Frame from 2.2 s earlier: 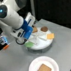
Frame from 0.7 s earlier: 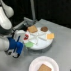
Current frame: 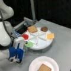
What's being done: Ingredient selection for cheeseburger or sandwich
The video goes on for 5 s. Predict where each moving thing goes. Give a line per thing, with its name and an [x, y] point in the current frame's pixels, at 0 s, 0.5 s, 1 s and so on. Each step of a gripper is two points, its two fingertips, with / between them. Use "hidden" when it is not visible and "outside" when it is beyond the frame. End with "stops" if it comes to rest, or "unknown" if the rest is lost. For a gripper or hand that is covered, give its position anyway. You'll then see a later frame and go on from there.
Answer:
green lettuce leaf: [29, 44] [29, 44] [29, 44] [29, 44] [29, 44] [29, 44] [29, 44] [28, 45] [25, 45] [26, 45] [28, 47]
gripper: [25, 51]/[27, 43] [26, 51]/[28, 43] [27, 50]/[29, 42] [28, 49]/[29, 42] [28, 49]/[29, 42] [28, 47]/[29, 45] [28, 46]/[28, 46] [27, 46]/[27, 46] [24, 46]/[24, 46] [24, 46]/[24, 46] [26, 48]/[26, 47]

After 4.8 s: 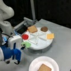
green lettuce leaf: [26, 45] [31, 50] [37, 60] [38, 65] [40, 67] [42, 69] [43, 70] [43, 70] [43, 70] [44, 70] [45, 70]
gripper: [25, 46]/[25, 46] [29, 52]/[29, 52] [35, 62]/[35, 62] [37, 68]/[37, 67] [41, 68]/[41, 68] [43, 70]/[43, 69] outside/[43, 70] outside outside outside outside

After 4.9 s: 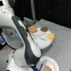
green lettuce leaf: [45, 70] [45, 70] [46, 69] [45, 69] stops
gripper: outside outside outside/[45, 69] outside/[46, 67] outside/[44, 60] [37, 63]/[44, 52] [36, 49]/[42, 40] [35, 41]/[42, 33] [34, 37]/[41, 30] [34, 34]/[40, 28] [34, 35]/[40, 29]

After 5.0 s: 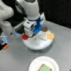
gripper: [34, 35]/[40, 29] [35, 36]/[41, 30] [35, 36]/[41, 30] [35, 37]/[41, 32] [34, 38]/[40, 33] [34, 39]/[39, 33] [34, 39]/[39, 34] [34, 39]/[39, 34] [34, 39]/[39, 34] [35, 39]/[39, 34] [36, 40]/[39, 34]

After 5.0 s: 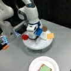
red tomato slice: [25, 37] [25, 38] [25, 39] [25, 40] [26, 42] [27, 43] [29, 44] [29, 45] stops
bread slice: hidden [31, 30] [30, 30] [29, 31] [27, 33] [26, 34] [26, 35] [25, 36] stops
brown burger patty: [44, 29] [43, 29] [42, 28] [41, 28] hidden hidden [33, 29] stops
yellow cheese slice: [50, 36] [50, 35] [50, 34] [49, 33] [48, 32] [47, 31] [46, 30] [45, 30] stops
gripper: [36, 40]/[39, 34] [36, 40]/[39, 34] [37, 40]/[39, 34] [38, 40]/[38, 34] [38, 40]/[37, 34] [39, 39]/[36, 34] [41, 39]/[36, 35] [41, 39]/[36, 35] [41, 39]/[36, 35] [40, 40]/[36, 35] [39, 39]/[35, 34]

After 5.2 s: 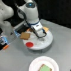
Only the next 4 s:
gripper: [39, 38]/[35, 33] [38, 37]/[34, 32] [37, 34]/[34, 29] [35, 33]/[36, 26] [35, 30]/[38, 24] [35, 30]/[40, 23] [34, 32]/[40, 24] [31, 35]/[37, 26] [28, 37]/[34, 28]

